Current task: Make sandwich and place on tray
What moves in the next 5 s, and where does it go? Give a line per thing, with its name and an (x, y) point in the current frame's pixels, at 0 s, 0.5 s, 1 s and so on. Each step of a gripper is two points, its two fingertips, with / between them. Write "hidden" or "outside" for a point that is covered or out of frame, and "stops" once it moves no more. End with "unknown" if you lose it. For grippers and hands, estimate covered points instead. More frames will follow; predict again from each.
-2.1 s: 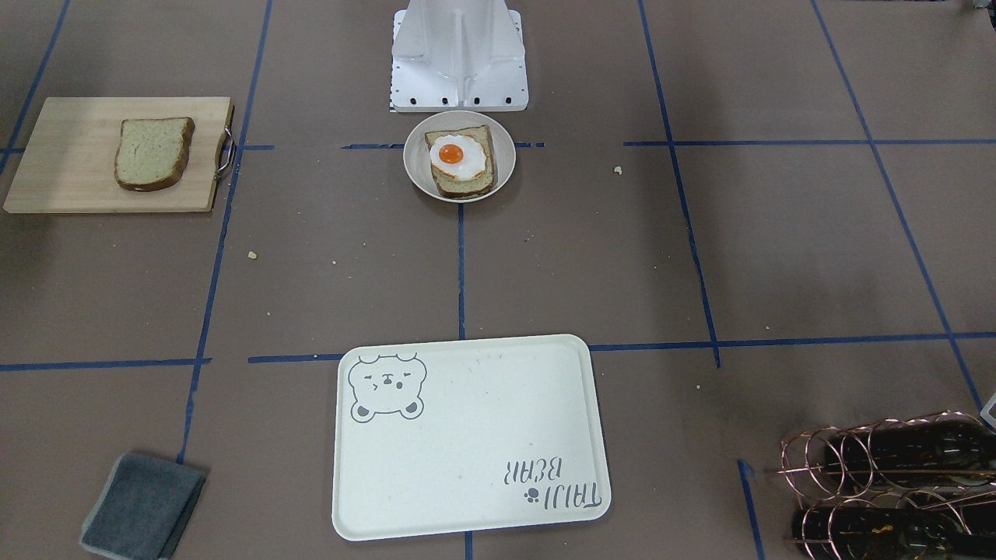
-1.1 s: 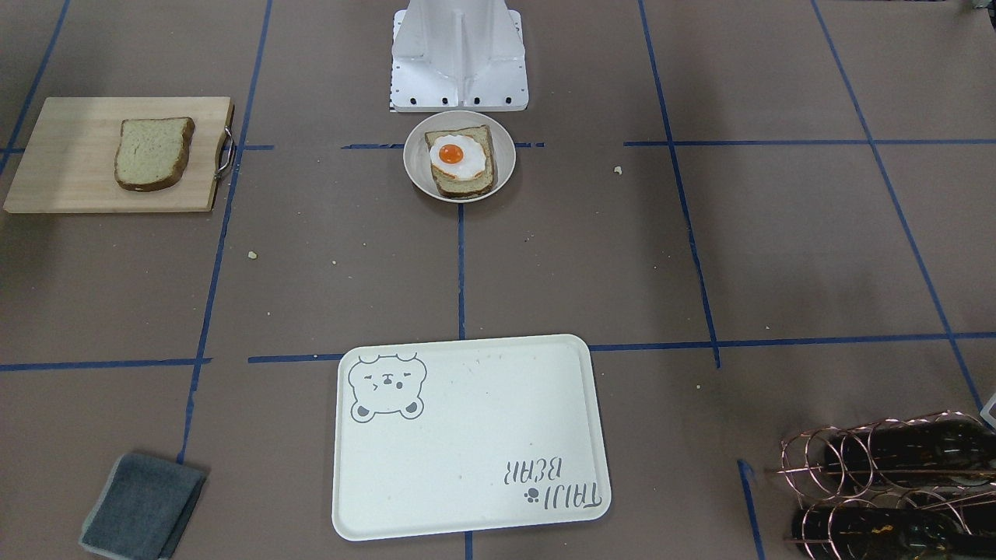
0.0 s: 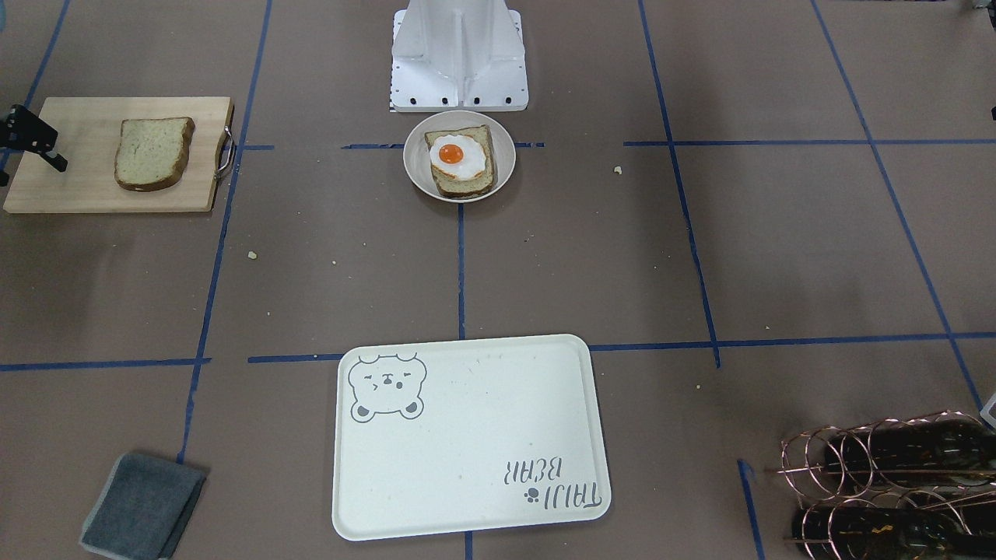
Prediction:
plain bread slice: (154, 152) (154, 152) (154, 152) (154, 152) (155, 152) (158, 152) (170, 144) (249, 140) (346, 139) (415, 138) (456, 139)
robot's right gripper: (62, 169)/(8, 183) (118, 164)/(72, 174) (129, 157)/(88, 169) (135, 155)/(102, 166) (138, 157)/(112, 166) (133, 160)/(126, 162) (138, 151)/(135, 152) (190, 133)/(188, 134) (305, 144)/(304, 145) (409, 136)/(408, 137) (434, 144)/(432, 145)

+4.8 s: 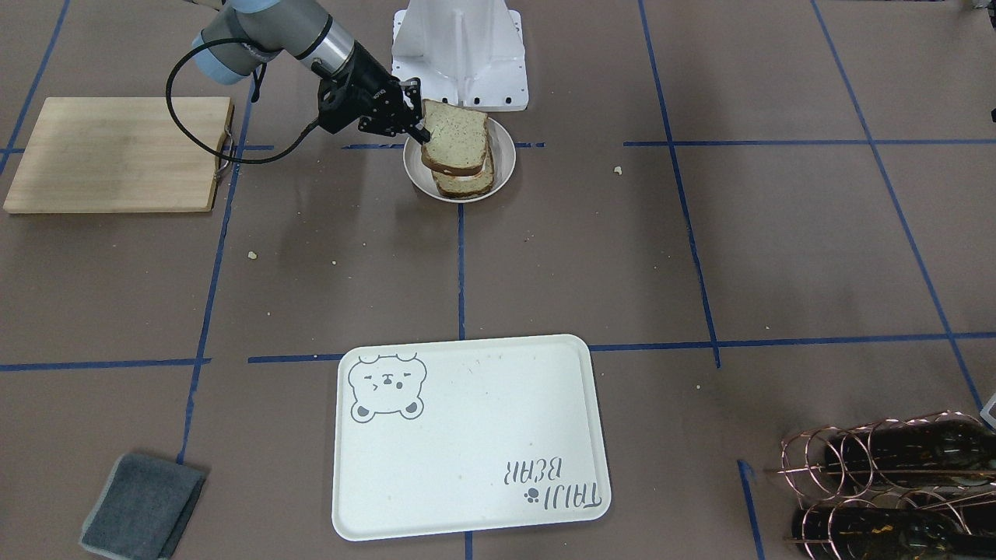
robot's left gripper: outside/(994, 118) outside/(994, 119) outside/(994, 119) outside outside outside/(961, 149) (833, 172)/(782, 133) (666, 163)/(620, 140) (567, 156)/(528, 145) (531, 165)/(507, 161) (520, 165)/(505, 162)
robot's right gripper: (427, 140)/(426, 141) (438, 148)/(436, 150) (440, 151)/(410, 166) (394, 169)/(344, 183) (257, 212)/(195, 226) (48, 209)/outside outside outside outside stops

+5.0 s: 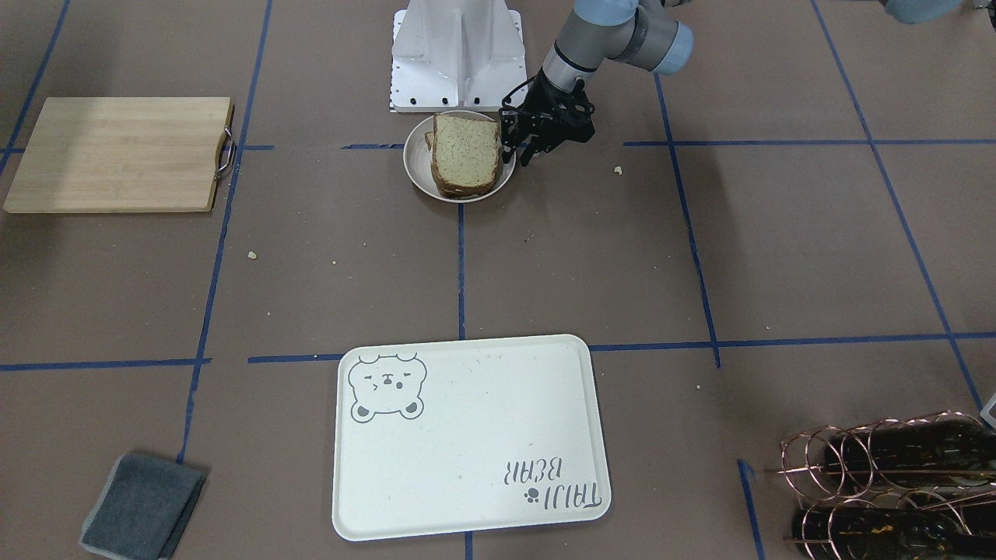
plain bread slice: (467, 151) (464, 154) (461, 159) (460, 279) (463, 395) (472, 437) (477, 445) stops
round white plate: (459, 157) (454, 157) (450, 159) (449, 277) (455, 390) (463, 430) (463, 436) stops
bread slice with fried egg: (461, 160) (456, 160) (451, 162) (452, 282) (458, 396) (465, 436) stops
robot's left gripper: (522, 165)/(504, 161) (510, 160)/(508, 159) (506, 162)/(504, 161) (503, 252)/(501, 252) (525, 381)/(523, 381) (532, 421)/(527, 421) (549, 420)/(524, 418) (618, 337)/(561, 323) (766, 230)/(704, 208) (986, 167)/(922, 146) outside/(993, 110)

